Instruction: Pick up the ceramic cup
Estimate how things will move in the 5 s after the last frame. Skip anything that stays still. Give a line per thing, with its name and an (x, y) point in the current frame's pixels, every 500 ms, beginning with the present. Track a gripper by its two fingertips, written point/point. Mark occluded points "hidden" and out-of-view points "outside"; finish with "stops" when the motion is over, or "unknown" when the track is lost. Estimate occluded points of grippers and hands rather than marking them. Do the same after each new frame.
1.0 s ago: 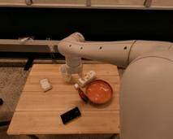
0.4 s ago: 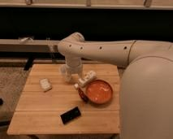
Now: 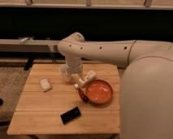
robot's right gripper: (67, 81)/(83, 79) (67, 81)/(83, 79) (67, 81)/(83, 79) (66, 80)/(82, 78) (59, 73)/(74, 70) (61, 67)/(74, 63) (63, 67)/(76, 63) (64, 69)/(76, 65) (64, 71)/(77, 67) (65, 72)/(75, 69) (69, 70)/(70, 70)

